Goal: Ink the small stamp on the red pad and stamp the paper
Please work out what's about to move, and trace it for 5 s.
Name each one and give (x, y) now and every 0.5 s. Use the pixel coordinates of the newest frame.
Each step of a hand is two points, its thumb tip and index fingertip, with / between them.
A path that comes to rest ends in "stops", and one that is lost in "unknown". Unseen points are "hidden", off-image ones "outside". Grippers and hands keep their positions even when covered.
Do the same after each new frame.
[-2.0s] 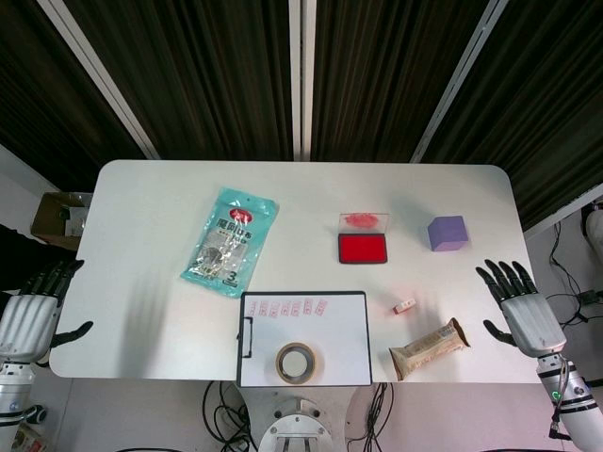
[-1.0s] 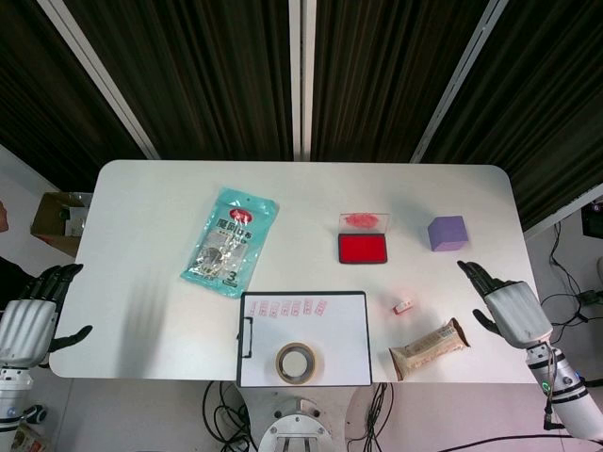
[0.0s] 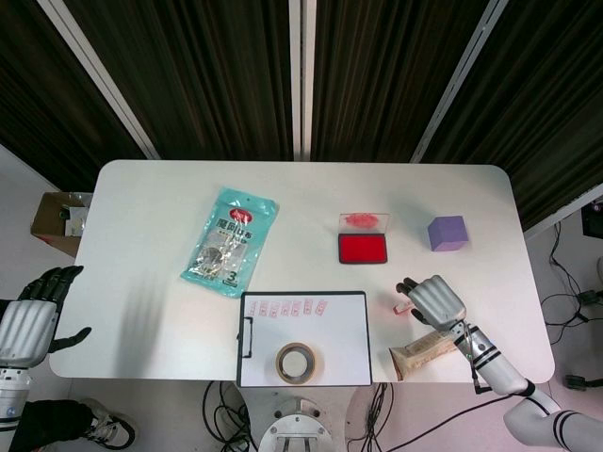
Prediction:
small white and red stamp: (404, 306) (404, 306) (404, 306) (402, 299) (397, 276) (378, 250) (369, 243) (368, 245) (368, 245) (367, 243) (359, 254)
left robot hand: (90, 329)/(83, 266) (89, 329)/(82, 266) (89, 329)/(82, 266) (88, 330)/(79, 267) (89, 329)/(81, 266) (87, 328)/(78, 266) (83, 327)/(74, 266) (82, 328)/(73, 266) (80, 329)/(71, 267) (82, 328)/(73, 267) (90, 326)/(82, 265)
right robot hand: (413, 311)/(398, 289) (406, 311)/(395, 296) (405, 310)/(395, 298) (402, 305)/(394, 294) (399, 281)/(392, 271) (377, 256)/(372, 243) (368, 249)/(361, 236) (367, 250)/(360, 237) (367, 251)/(360, 238) (366, 248)/(360, 236) (360, 258)/(351, 248)
human hand: outside outside outside outside outside outside outside outside (8, 263)/(14, 261) (21, 206)/(31, 207) (22, 232)/(36, 232)

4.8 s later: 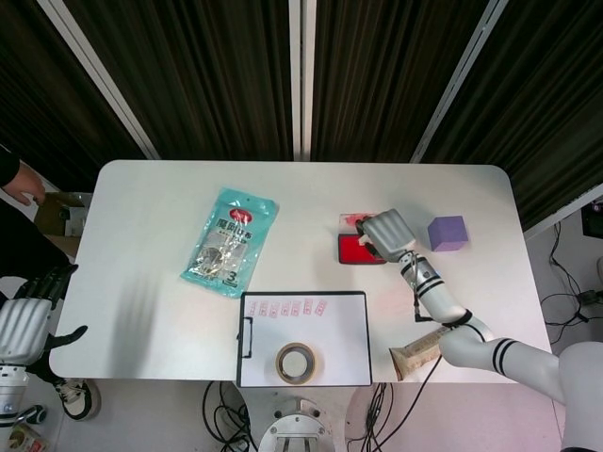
small white and red stamp: (367, 238) (349, 277) hidden hidden hidden (340, 309) (337, 308) stops
right robot hand: (366, 244)/(359, 233) (352, 280)/(339, 271) (349, 297)/(338, 294) (346, 312)/(336, 312) (341, 311)/(330, 311) (335, 310)/(323, 310) (332, 309)/(321, 309) stops
human hand: (28, 203)/(41, 204) (12, 276)/(29, 273) outside outside outside outside outside outside outside outside outside

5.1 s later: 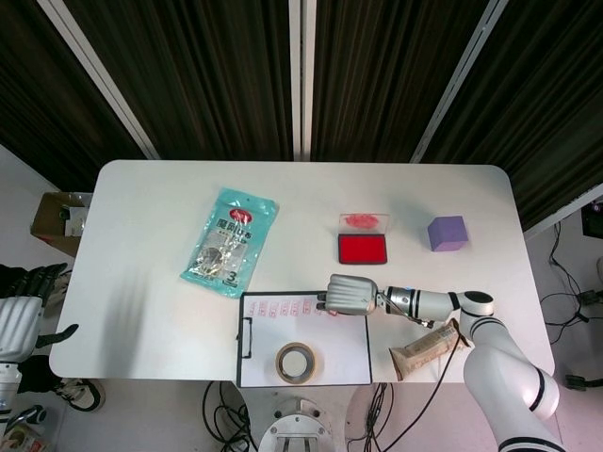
small white and red stamp: (334, 307) (336, 293) (372, 281) (398, 291) (403, 296) (400, 299) stops
left robot hand: (78, 325)/(68, 264) (83, 325)/(73, 264) (87, 328)/(78, 268) stops
right robot hand: (331, 308)/(318, 306) (334, 295)/(322, 291) (371, 284)/(359, 278) (397, 294)/(385, 286) (402, 299)/(389, 290) (400, 303)/(386, 292) (398, 305)/(384, 294) (398, 306)/(381, 294) (400, 307)/(377, 291) (405, 306)/(373, 286) (437, 301)/(405, 269)

